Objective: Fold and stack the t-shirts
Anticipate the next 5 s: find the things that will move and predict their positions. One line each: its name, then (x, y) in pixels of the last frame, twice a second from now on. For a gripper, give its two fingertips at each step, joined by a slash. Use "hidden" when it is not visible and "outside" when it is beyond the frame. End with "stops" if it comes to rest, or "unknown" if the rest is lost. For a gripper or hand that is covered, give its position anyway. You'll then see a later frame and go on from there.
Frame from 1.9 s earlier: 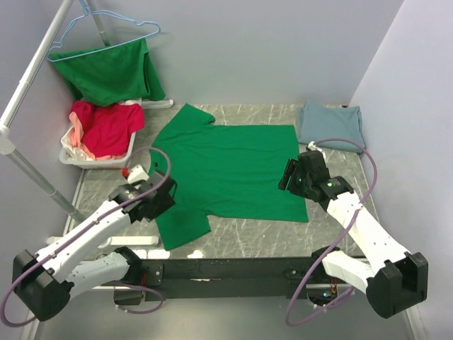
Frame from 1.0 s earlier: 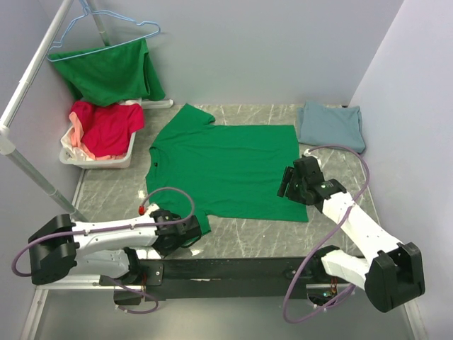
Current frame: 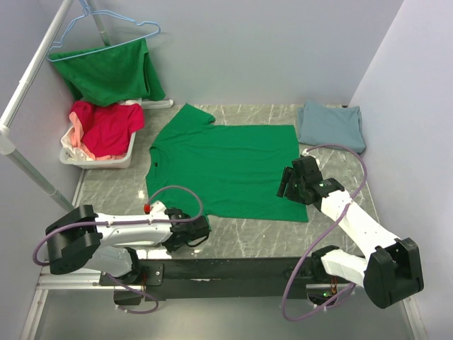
green t-shirt: (218, 173) (218, 173) (218, 173) (219, 171) (221, 170) (222, 168) (223, 165) (224, 160) (224, 157) stops
robot's left gripper: (174, 242)/(174, 242) (175, 241)/(175, 241) (171, 233)/(171, 233) (170, 217)/(170, 217) (162, 205)/(162, 205) (158, 200)/(158, 200) (151, 192)/(151, 192) (154, 175)/(154, 175) (157, 168)/(157, 168) (160, 163)/(160, 163) (168, 155)/(168, 155)
robot's right gripper: (278, 193)/(294, 198) (283, 197)/(300, 204) (285, 208)/(299, 216) (294, 208)/(308, 218) (296, 211)/(308, 221) (301, 215)/(304, 217) (303, 215)/(303, 215) (302, 197)/(302, 197) (304, 181)/(304, 181) (300, 179)/(300, 179) (298, 180)/(298, 180)

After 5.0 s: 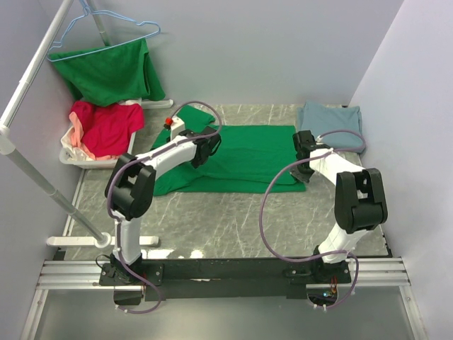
robot's left gripper: (168, 155)/(168, 155) (174, 145)/(178, 143) (164, 146)/(177, 138) (163, 169)/(173, 165) (164, 175)/(174, 171) (156, 184)/(167, 179) (152, 183)/(163, 178) (150, 179)/(161, 173) (149, 183)/(161, 176) (144, 186)/(155, 180) (137, 192)/(148, 185)
robot's right gripper: (298, 180)/(298, 180) (292, 174)/(304, 183) (296, 166)/(311, 177) (291, 175)/(305, 185) (285, 179)/(295, 185) (280, 174)/(287, 178) (286, 165)/(293, 169) (283, 172)/(293, 177) (274, 184)/(283, 187) (275, 182)/(286, 185) (280, 184)/(292, 187)

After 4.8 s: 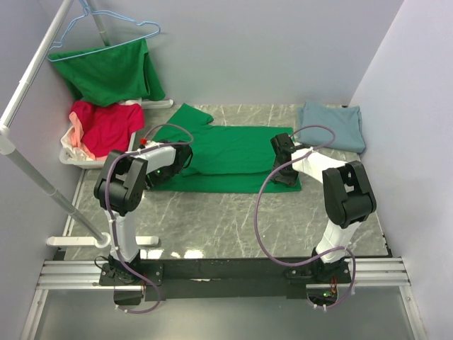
green t-shirt: (221, 156) (221, 158) (222, 158) (230, 164) (234, 166) stops
robot's left gripper: (140, 188)/(151, 182) (135, 194)/(146, 187) (135, 194)/(145, 188) (130, 196)/(141, 189) (132, 193)/(143, 184) (151, 182)/(164, 174) (157, 181)/(170, 174) (146, 185)/(158, 176) stops
robot's right gripper: (277, 182)/(288, 186) (283, 185)/(296, 188) (289, 186)/(302, 190) (298, 189)/(311, 193) (306, 192)/(320, 197) (268, 181)/(283, 185) (213, 182)/(227, 181) (203, 188)/(214, 186) (208, 185)/(210, 184) (211, 173)/(211, 173) (222, 164)/(224, 164)

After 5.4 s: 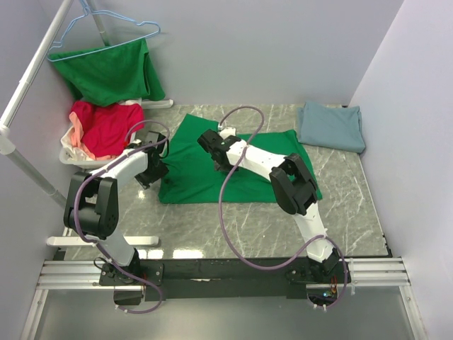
green t-shirt: (234, 165) (233, 165) (232, 165) (230, 165) (226, 168) (226, 169) (225, 169) (224, 169) (223, 175) (222, 179) (222, 179)
robot's left gripper: (148, 186)/(160, 177) (168, 183)/(182, 177) (167, 190)/(180, 184) (152, 195)/(164, 188) (142, 199)/(155, 192) (141, 190)/(155, 181) (158, 195)/(172, 187) (152, 206)/(165, 198) (143, 212)/(158, 204) (142, 207)/(157, 198) (163, 148)/(178, 140)
robot's right gripper: (224, 168)/(236, 168) (251, 177)/(264, 178) (259, 190)/(271, 192) (255, 191)/(266, 193) (257, 194)/(268, 197) (266, 193)/(277, 196) (283, 189)/(294, 193) (281, 193)/(291, 197) (279, 203)/(289, 208) (279, 210)/(290, 216) (279, 158)/(290, 164)

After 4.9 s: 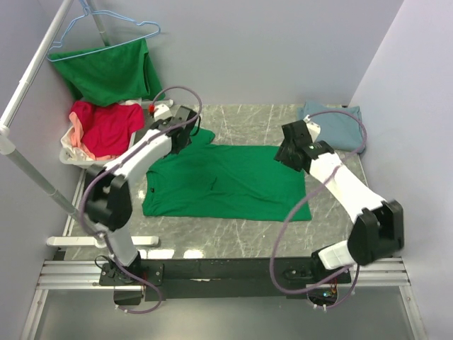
robot's left gripper: (162, 152)/(178, 143) (166, 127)/(180, 121) (174, 127)/(187, 121) (176, 128)/(185, 124) (174, 130)/(183, 128) (179, 129)/(179, 129) (176, 130)/(176, 130) (175, 131)/(175, 131) (175, 132)/(175, 132) (175, 132)/(175, 132) (171, 125)/(171, 125)
robot's right gripper: (279, 158)/(291, 164) (274, 162)/(284, 167) (275, 152)/(285, 157) (276, 153)/(285, 158) (274, 153)/(283, 158) (274, 153)/(283, 158) (284, 150)/(294, 156) (293, 142)/(303, 149) (291, 147)/(299, 152) (294, 150)/(294, 150) (298, 149)/(298, 149)

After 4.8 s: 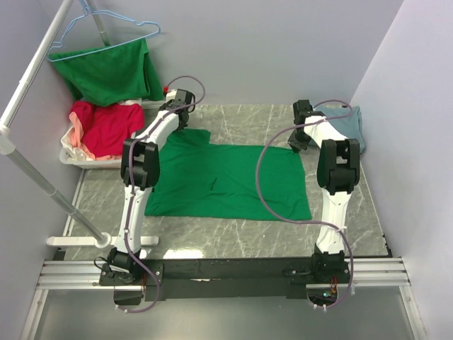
green t-shirt: (222, 179) (224, 177) (223, 181) (224, 187) (226, 191) (226, 193) (226, 193) (226, 193) (230, 193) stops
robot's left gripper: (173, 129)/(173, 129) (169, 119)/(169, 119) (164, 117)/(164, 117) (163, 149)/(163, 149) (153, 165)/(153, 165) (150, 185)/(150, 185) (150, 185)/(151, 184) (149, 190)/(150, 190) (137, 192)/(148, 183) (133, 191)/(148, 179) (151, 175)/(168, 164)
robot's right gripper: (296, 151)/(296, 151) (302, 145)/(302, 145) (304, 156)/(304, 156) (306, 168)/(306, 168) (304, 180)/(304, 180) (302, 189)/(310, 194) (302, 179)/(310, 185) (294, 192)/(302, 197) (300, 192)/(308, 197) (303, 186)/(314, 193) (281, 175)/(292, 181)

